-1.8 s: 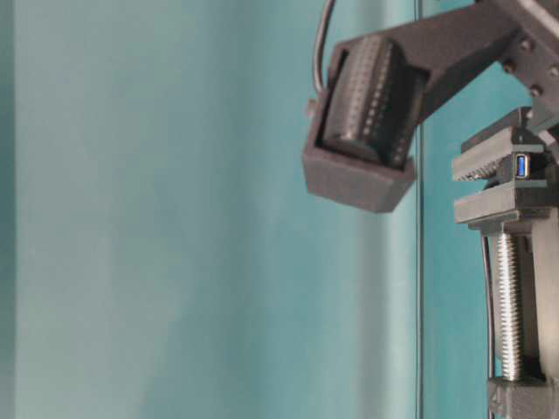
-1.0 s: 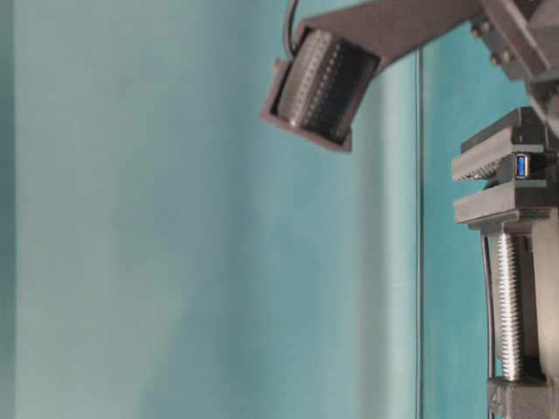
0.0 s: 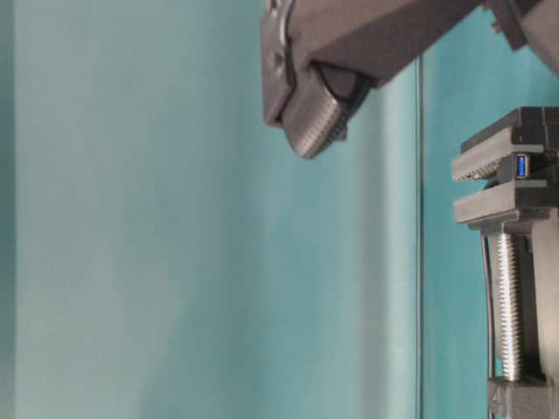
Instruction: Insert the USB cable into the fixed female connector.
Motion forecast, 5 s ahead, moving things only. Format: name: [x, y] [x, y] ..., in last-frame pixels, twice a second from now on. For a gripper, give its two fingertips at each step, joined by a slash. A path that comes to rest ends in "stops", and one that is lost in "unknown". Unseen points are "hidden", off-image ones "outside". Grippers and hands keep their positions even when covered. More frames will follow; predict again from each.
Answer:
right gripper: outside outside outside outside outside outside outside [546, 175]/[546, 157] [539, 175]/[539, 157] [534, 175]/[534, 157] [533, 175]/[533, 157]

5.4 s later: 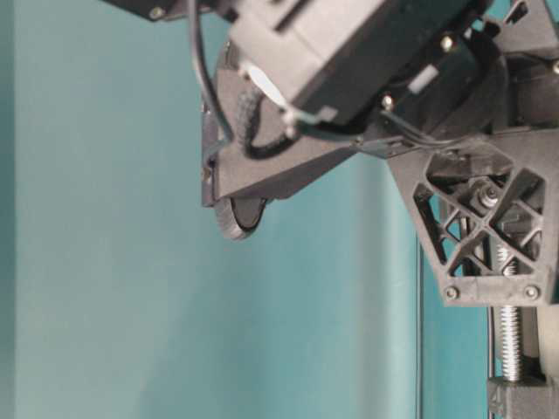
right gripper: [533, 175]/[533, 157] [533, 175]/[533, 157] [533, 175]/[533, 157] [527, 175]/[527, 157] [524, 175]/[524, 157] [524, 175]/[524, 157] [524, 175]/[524, 157] [524, 175]/[524, 157] [517, 178]/[517, 153] [508, 182]/[508, 147] [502, 183]/[502, 140]

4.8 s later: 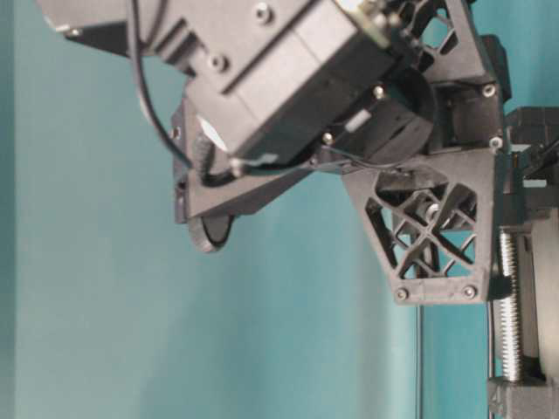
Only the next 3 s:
right gripper: [502, 185]/[502, 144] [502, 181]/[502, 135] [513, 174]/[505, 126] [517, 154]/[501, 109] [492, 120]/[474, 77] [453, 56]/[446, 20] outside

